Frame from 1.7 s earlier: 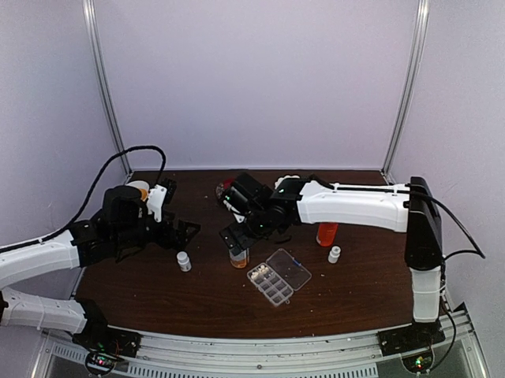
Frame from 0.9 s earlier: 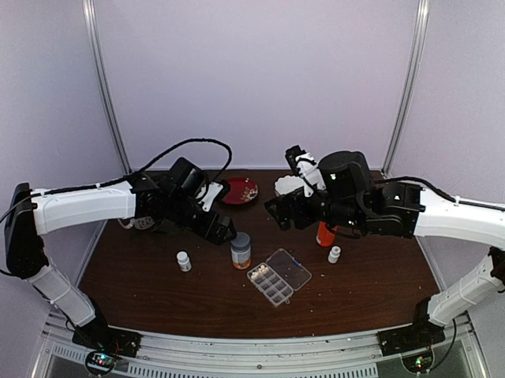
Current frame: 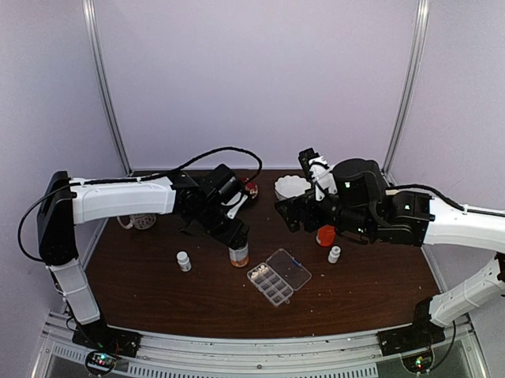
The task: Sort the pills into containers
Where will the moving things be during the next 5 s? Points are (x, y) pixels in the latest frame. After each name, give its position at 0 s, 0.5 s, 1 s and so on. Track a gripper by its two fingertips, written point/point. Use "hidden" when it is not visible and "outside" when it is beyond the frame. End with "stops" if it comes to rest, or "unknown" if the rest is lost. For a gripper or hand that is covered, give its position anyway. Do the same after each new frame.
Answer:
pill bottle with white and orange label: (239, 253) (238, 251) (238, 251) (238, 231) (243, 206) (247, 191) (251, 181) (251, 180) (252, 182) stops
gray bottle cap with orange rim: (238, 239) (238, 237) (238, 237) (233, 215) (229, 189) (228, 173) (227, 162) (227, 160) (227, 163) stops
robot's left gripper: (226, 233)/(245, 243) (228, 233)/(246, 243) (231, 235)/(244, 242) (227, 218)/(240, 225) (221, 187)/(231, 189) (221, 169)/(227, 168) (224, 160)/(225, 158) (224, 161)/(224, 158) (225, 165)/(225, 162) stops
robot's right gripper: (276, 205)/(306, 193) (276, 206)/(306, 193) (276, 206)/(306, 193) (273, 211)/(303, 199) (271, 203)/(295, 192) (261, 200)/(278, 192) (258, 191)/(265, 183) (259, 194)/(262, 185) (254, 206)/(261, 190) stops

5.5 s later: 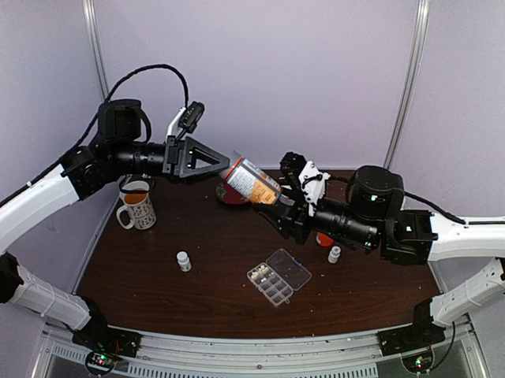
pill bottle with white and orange label: (253, 183) (258, 194) (266, 207) (258, 227) (249, 236) (246, 238) (243, 237) (246, 224) (250, 205) (255, 198) (261, 216)
gray bottle cap with orange rim: (230, 166) (234, 179) (241, 191) (228, 216) (219, 227) (216, 229) (213, 229) (218, 213) (224, 191) (231, 185) (234, 202)
robot's left gripper: (228, 169)/(229, 164) (227, 178)/(233, 167) (205, 160)/(203, 190) (213, 195)/(203, 247) (219, 206)/(207, 255) (221, 210)/(209, 254) (222, 214)/(213, 247) (221, 214)/(215, 240) (226, 188)/(227, 198) (231, 181)/(242, 174) (211, 150)/(216, 170)
robot's right gripper: (253, 207)/(267, 186) (256, 216)/(269, 194) (269, 228)/(277, 210) (266, 246)/(266, 229) (258, 255)/(257, 239) (254, 256)/(253, 240) (252, 255)/(251, 239) (250, 252)/(251, 235) (252, 226)/(260, 202) (258, 215)/(271, 193) (264, 237)/(273, 214)

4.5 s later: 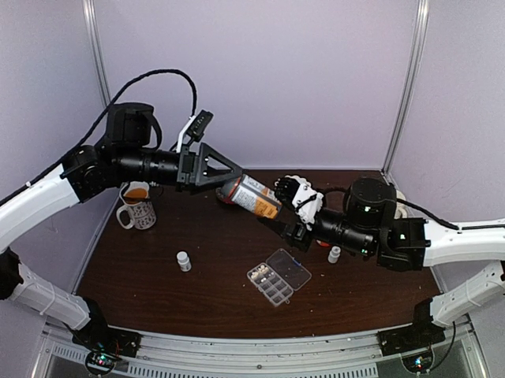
pill bottle with white and orange label: (256, 198) (261, 217) (251, 237) (244, 239) (244, 236) (250, 221) (264, 210) (282, 208) (296, 238) (298, 271) (287, 279)
gray bottle cap with orange rim: (231, 185) (234, 204) (221, 227) (213, 229) (214, 226) (218, 204) (218, 188) (215, 189) (209, 208) (211, 220) (213, 222)
robot's left gripper: (231, 179)/(242, 172) (211, 153)/(214, 179) (215, 185)/(205, 240) (219, 211)/(203, 259) (223, 214)/(215, 242) (224, 202)/(220, 226) (235, 178)/(236, 183) (213, 181)/(222, 186) (202, 204)/(214, 210) (206, 216)/(217, 222) (207, 219)/(219, 226)
robot's right gripper: (259, 217)/(271, 194) (264, 238)/(272, 216) (257, 258)/(260, 236) (251, 258)/(252, 236) (250, 257)/(252, 236) (251, 245)/(256, 222) (265, 231)/(275, 207) (281, 229)/(294, 210) (299, 257)/(312, 243) (303, 292)/(314, 279) (291, 294)/(301, 281)

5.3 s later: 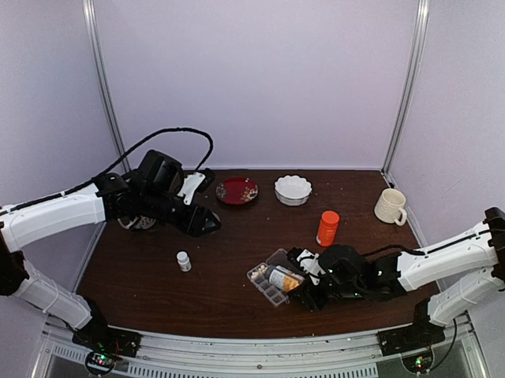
gray bottle cap with orange rim: (214, 222) (215, 228) (218, 232) (219, 233) (219, 234) (220, 235) (220, 235) (221, 235) stops
robot's left gripper: (207, 219)/(219, 226) (209, 226)/(221, 233) (212, 229)/(224, 236) (213, 230)/(225, 237) (214, 231)/(226, 238) (214, 232)/(226, 239) (214, 232)/(226, 239) (215, 233)/(227, 240) stops
robot's right gripper: (289, 294)/(300, 281) (290, 292)/(302, 280) (290, 292)/(301, 279) (289, 290)/(300, 278) (288, 288)/(299, 275) stops

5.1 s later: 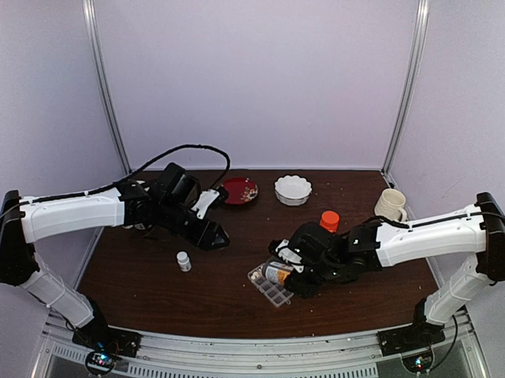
robot's left gripper: (217, 236)/(228, 243) (217, 237)/(229, 244) (219, 237)/(230, 244) (219, 237)/(231, 244) (221, 240)/(233, 248) (222, 242)/(234, 249) stops

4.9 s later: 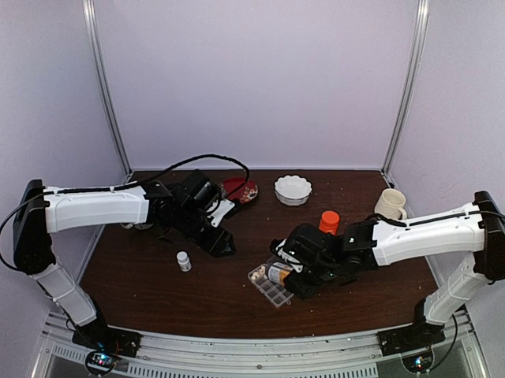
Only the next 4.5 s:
pill bottle with white and orange label: (281, 273) (280, 274) (277, 275) (273, 277) (271, 278) (270, 278) (269, 279) (276, 280) (286, 263) (296, 212)
gray bottle cap with orange rim: (226, 246) (226, 247) (227, 247) (227, 247) (227, 247) (227, 247) (227, 247) (227, 247) (229, 241) (228, 201)
robot's left gripper: (222, 244)/(234, 252) (222, 245)/(234, 254) (222, 245)/(234, 254) (222, 245)/(234, 254) (222, 244)/(234, 253) (223, 244)/(235, 253) (223, 244)/(235, 253) (223, 244)/(235, 253) (225, 240)/(237, 248) (223, 197)/(235, 205)
robot's right gripper: (288, 288)/(300, 275) (287, 288)/(299, 275) (283, 290)/(295, 277) (282, 294)/(294, 280) (280, 292)/(292, 278) (279, 291)/(291, 277) (278, 292)/(290, 278) (284, 295)/(296, 281) (290, 284)/(301, 270) (298, 233)/(310, 215)

